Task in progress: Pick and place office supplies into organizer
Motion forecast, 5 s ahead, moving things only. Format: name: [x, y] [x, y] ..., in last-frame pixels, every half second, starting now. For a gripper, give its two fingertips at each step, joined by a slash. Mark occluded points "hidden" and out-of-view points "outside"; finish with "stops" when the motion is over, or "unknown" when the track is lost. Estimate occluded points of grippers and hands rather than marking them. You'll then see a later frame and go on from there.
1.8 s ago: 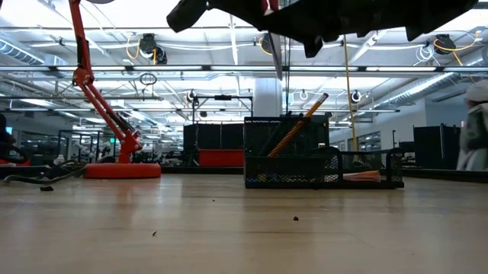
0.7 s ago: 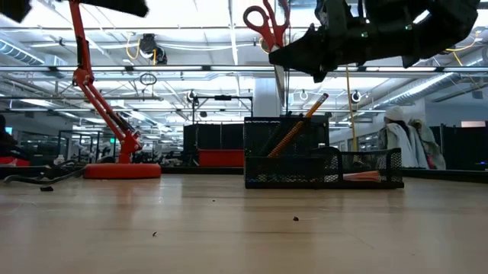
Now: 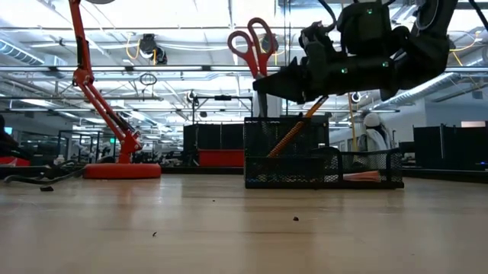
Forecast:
red-handled scissors: [259, 73] [258, 78] [258, 78] [264, 98] [267, 106] [268, 108] [273, 113] [274, 115] stops
black mesh desk organizer: [318, 157] [318, 157] [324, 157] [341, 158] stops
robot's left gripper: outside outside outside outside outside outside outside [142, 2]/[140, 3] [142, 0]/[140, 0] [158, 17]/[157, 17] outside
robot's right gripper: [255, 86]/[255, 87] [257, 101]/[257, 101] [259, 106]/[259, 106] [262, 114]/[263, 115] [263, 113]/[264, 115] [261, 107]/[264, 110] [267, 99]/[270, 104] [269, 102]/[271, 106] [284, 85]/[286, 91] [301, 72]/[301, 84] [306, 50]/[304, 61]

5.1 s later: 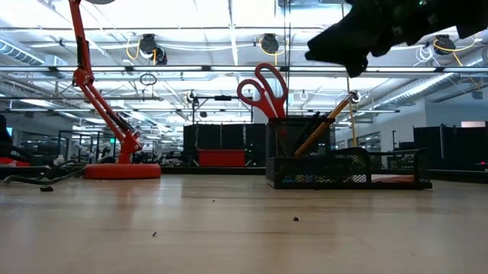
robot's left gripper: outside outside outside outside outside [167, 16]/[167, 16] [158, 56]/[158, 56] [137, 73]/[137, 73] [140, 51]/[140, 51] [122, 52]/[122, 52] [123, 61]/[123, 61]
robot's right gripper: [308, 47]/[306, 56] [315, 26]/[314, 28] [320, 11]/[320, 11] outside outside [354, 29]/[354, 29] [346, 46]/[346, 46] [349, 48]/[349, 48] [351, 38]/[351, 38] [363, 38]/[363, 38] [368, 47]/[368, 47]

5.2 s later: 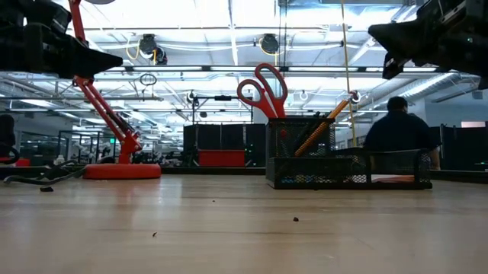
robot's right gripper: [369, 43]/[369, 43] [367, 54]/[367, 54] [358, 59]/[358, 59] [356, 79]/[356, 79] stops

